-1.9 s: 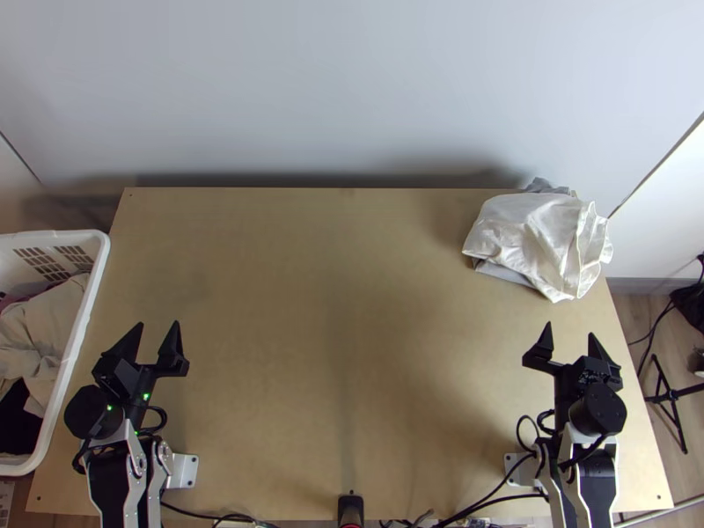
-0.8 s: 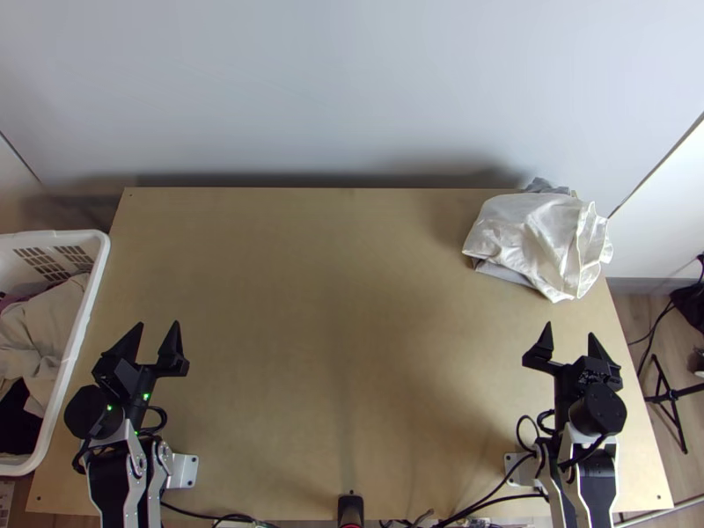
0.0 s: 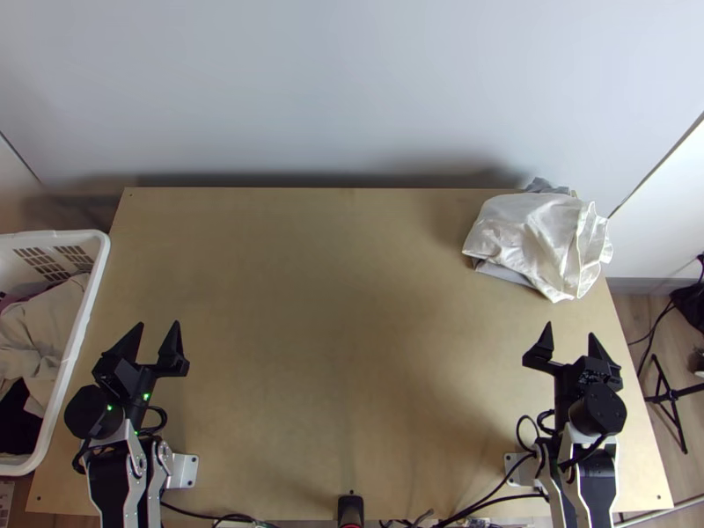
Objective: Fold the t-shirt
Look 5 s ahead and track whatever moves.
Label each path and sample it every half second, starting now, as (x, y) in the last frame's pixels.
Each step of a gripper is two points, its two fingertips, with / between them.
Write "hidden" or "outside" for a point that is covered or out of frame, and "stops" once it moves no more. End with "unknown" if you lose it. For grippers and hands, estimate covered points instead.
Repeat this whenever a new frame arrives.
robot's left gripper: (148, 326)/(185, 325) (159, 324)/(195, 326) (149, 327)/(188, 327) (140, 314)/(181, 315) (96, 250)/(145, 247) (114, 185)/(165, 182) (142, 186)/(189, 181) (63, 249)/(108, 234) (15, 318)/(57, 298) (2, 361)/(40, 339) outside/(33, 373)
robot's right gripper: (546, 320)/(591, 332) (545, 320)/(588, 333) (545, 322)/(584, 338) (568, 287)/(612, 301) (574, 227)/(628, 239) (588, 186)/(647, 197) (551, 162)/(606, 168) (527, 187)/(579, 189) (520, 198)/(571, 199) (518, 210)/(568, 210) (518, 211)/(569, 211)

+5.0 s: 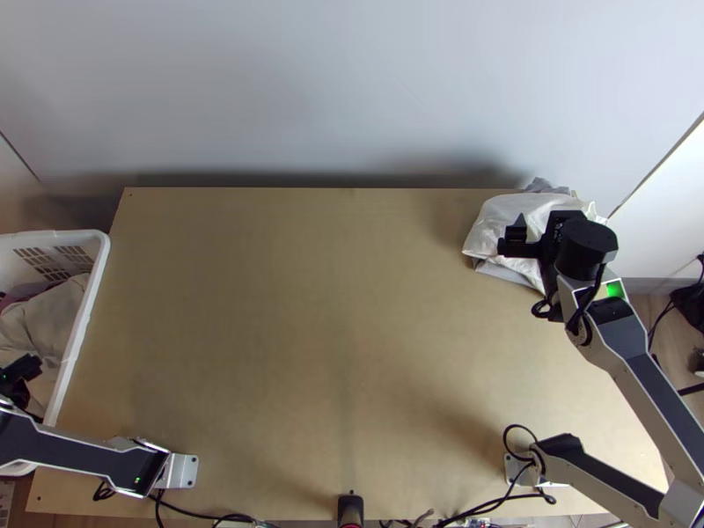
robot's left gripper: outside/(33, 373) (8, 412)/(43, 392) (24, 411)/(56, 392) (32, 397)/(40, 393) (22, 381)/(28, 376) (47, 338)/(49, 337) (10, 350)/(41, 333) (12, 375)/(45, 354) (10, 389)/(41, 367) (15, 402)/(46, 381) (25, 419)/(57, 399)
robot's right gripper: (518, 211)/(569, 211) (521, 209)/(572, 209) (523, 206)/(575, 207) (527, 204)/(578, 207) (526, 209)/(577, 212) (529, 217)/(580, 221) (530, 222)/(582, 226) (531, 219)/(583, 222) (534, 211)/(587, 216) stops

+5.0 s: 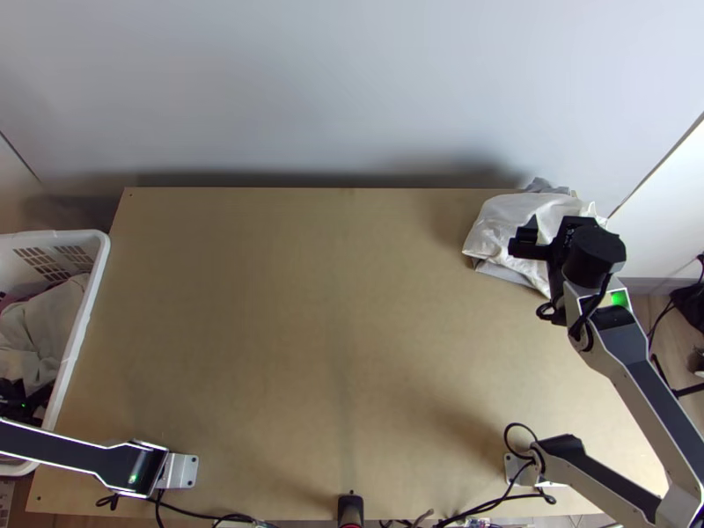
cream t-shirt: (39, 337) (39, 337) (39, 337) (39, 337) (39, 336) (39, 331) (41, 319) (42, 321) (41, 329) (40, 335) (40, 337)
robot's left gripper: (25, 419)/(57, 399) (29, 419)/(60, 400) (37, 402)/(37, 402) (27, 405)/(42, 395) (44, 401)/(46, 400) (30, 383)/(30, 383) (33, 333)/(33, 333) (33, 337)/(35, 336) (35, 344)/(40, 341) (31, 375)/(48, 363) (36, 394)/(53, 382)
robot's right gripper: (531, 212)/(584, 215) (531, 208)/(584, 211) (529, 213)/(582, 216) (529, 214)/(582, 216) (529, 213)/(581, 215) (528, 213)/(580, 214) (535, 227)/(587, 230) stops

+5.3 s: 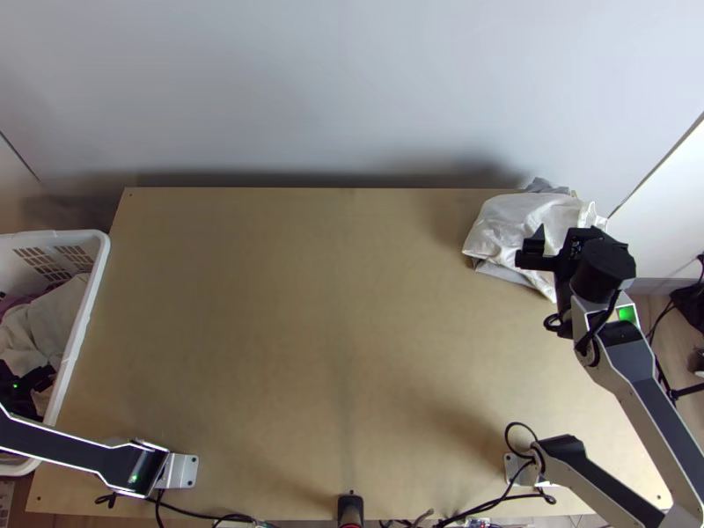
cream t-shirt: (40, 337) (40, 337) (40, 337) (40, 333) (41, 328) (42, 322) (59, 328) (81, 337) (119, 333) (152, 323) (208, 317)
robot's left gripper: (33, 395)/(54, 381) (41, 394)/(61, 380) (42, 383)/(42, 383) (32, 360)/(32, 360) (31, 328)/(31, 328) (40, 287)/(40, 287) (40, 265)/(40, 265) (116, 305)/(116, 305) (196, 310)/(196, 310) (294, 320)/(294, 320) (367, 291)/(367, 291)
robot's right gripper: (539, 221)/(593, 223) (538, 220)/(591, 221) (538, 219)/(592, 221) (540, 220)/(594, 222) (543, 231)/(597, 235) (540, 245)/(593, 250) (540, 250)/(593, 256) (537, 250)/(589, 256) (532, 275)/(581, 281) (519, 302)/(565, 306) (523, 310)/(569, 316)

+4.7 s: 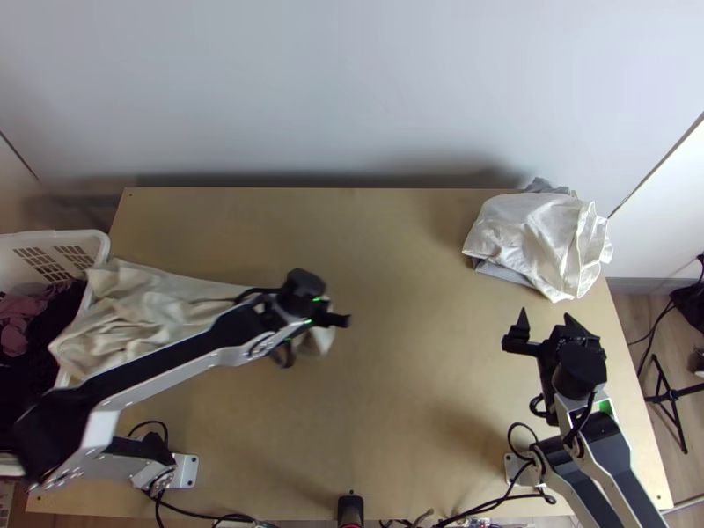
cream t-shirt: (171, 320) (233, 316) (286, 312) (312, 311) stops
robot's left gripper: (327, 306)/(327, 306) (391, 289)/(391, 289) (451, 282)/(451, 282) (462, 286)/(462, 286) (416, 266)/(447, 271) (402, 266)/(439, 275) (345, 252)/(382, 263) (262, 287)/(298, 301) (245, 347)/(282, 357) (254, 343)/(290, 345) (262, 348)/(298, 349)
robot's right gripper: (520, 306)/(566, 312) (526, 309)/(571, 316) (537, 313)/(584, 322) (545, 321)/(592, 331) (526, 318)/(572, 324) (506, 312)/(550, 314) (489, 286)/(532, 285) (460, 263)/(501, 258) (444, 263)/(485, 255) (439, 266)/(480, 257) (436, 268)/(478, 259)

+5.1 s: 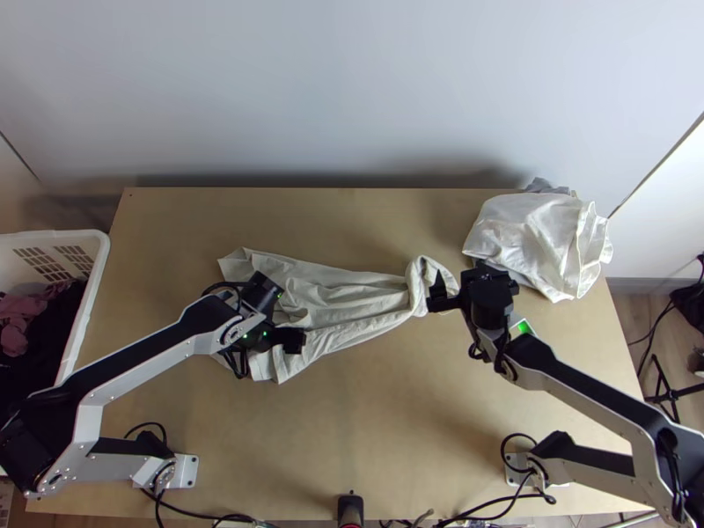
cream t-shirt: (315, 309) (315, 309) (315, 309) (315, 309) (315, 309) (315, 309) (315, 309) (315, 309) (316, 306) (317, 283) (315, 230)
robot's left gripper: (263, 349)/(299, 350) (267, 351)/(302, 352) (266, 351)/(301, 353) (266, 349)/(301, 351) (266, 347)/(301, 348) (265, 348)/(300, 349) (265, 346)/(300, 348) (270, 347)/(304, 351) (288, 341)/(288, 341) (251, 271)/(251, 271) (183, 191)/(183, 191)
robot's right gripper: (435, 268)/(476, 259) (439, 264)/(478, 257) (440, 274)/(478, 265) (437, 288)/(474, 275) (438, 283)/(473, 270) (447, 270)/(452, 267) (451, 263)/(451, 263) (451, 260)/(451, 260) (454, 260)/(454, 260) (463, 227)/(463, 227) (495, 170)/(495, 170)

